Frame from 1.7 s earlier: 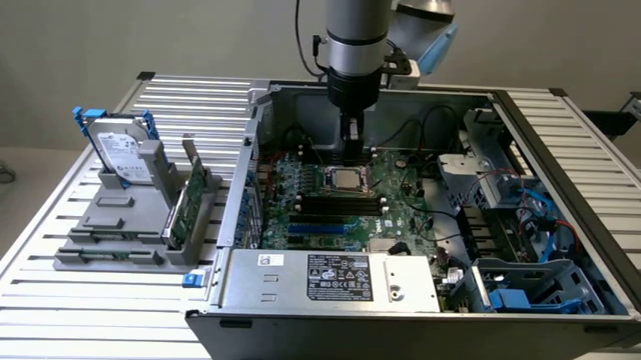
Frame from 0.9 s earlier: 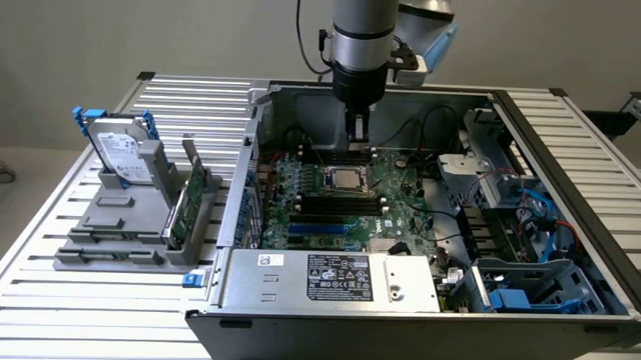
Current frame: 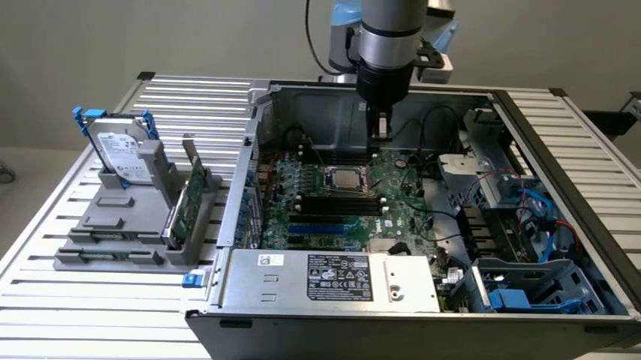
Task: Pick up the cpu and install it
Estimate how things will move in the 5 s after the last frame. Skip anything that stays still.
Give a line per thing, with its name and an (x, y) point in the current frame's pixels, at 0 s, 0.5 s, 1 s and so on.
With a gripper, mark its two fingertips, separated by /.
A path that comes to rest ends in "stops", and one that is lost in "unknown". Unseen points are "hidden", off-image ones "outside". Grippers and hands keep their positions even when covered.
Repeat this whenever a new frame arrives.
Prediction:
metal CPU socket load plate: (365, 174) (365, 174) (365, 174) (365, 174) (365, 174) (365, 174) (365, 174) (361, 174) (357, 174) (353, 175) (349, 175)
gripper: (374, 151)/(374, 150) (387, 151)/(387, 150) (400, 151)/(400, 151) (405, 154)/(405, 154) (404, 158)/(404, 158) (401, 160)/(401, 160) (392, 160)/(392, 160) (383, 160)/(383, 159) (374, 160)/(374, 159) (367, 159)/(367, 159) (359, 159)/(359, 159)

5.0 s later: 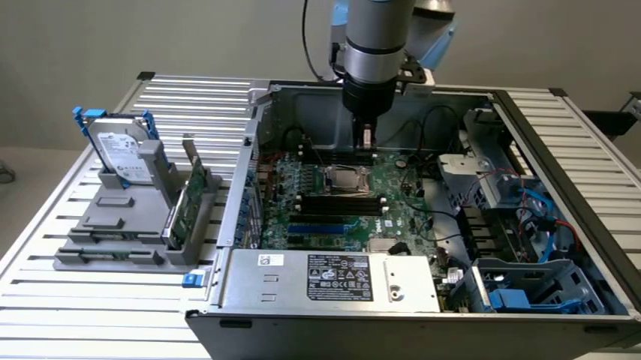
gripper: (359, 159)/(359, 159) (347, 161)/(347, 161) (336, 164)/(336, 164) (334, 168)/(334, 168) (333, 170)/(333, 170) (329, 172)/(329, 171) stops

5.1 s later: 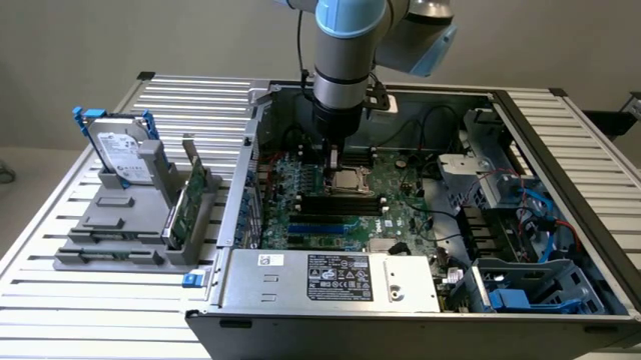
gripper: (329, 175)/(329, 174) (329, 177)/(329, 176) (329, 176)/(329, 176) (328, 174)/(328, 173) (326, 173)/(326, 173) (321, 171)/(321, 170) (318, 169)/(318, 169) (314, 167)/(314, 167) (310, 165)/(310, 165) (305, 163)/(305, 163) (302, 162)/(302, 162)

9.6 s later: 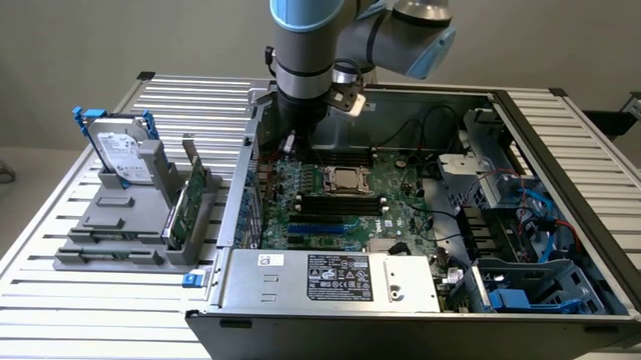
gripper: (302, 154)/(302, 154) (301, 154)/(301, 153) (302, 153)/(302, 153) (303, 153)/(303, 153) (303, 153)/(304, 152) (304, 151)/(304, 151) (304, 147)/(305, 147) (306, 145)/(306, 145) (308, 145)/(308, 145) stops

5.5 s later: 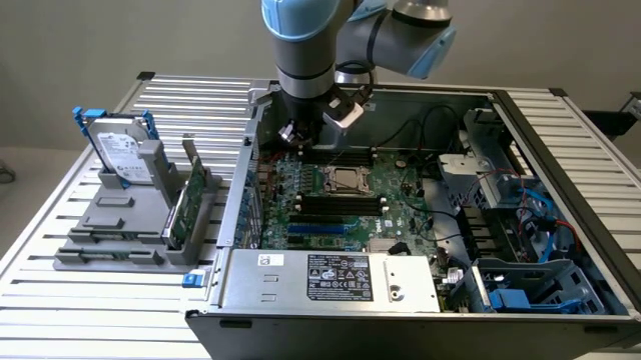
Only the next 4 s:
gripper: (313, 142)/(313, 141) (314, 141)/(314, 141) (316, 141)/(316, 141) (318, 142)/(318, 142) (323, 145)/(323, 145) (325, 149)/(325, 149) (327, 154)/(327, 153) (329, 158)/(329, 157) (330, 160)/(330, 160)

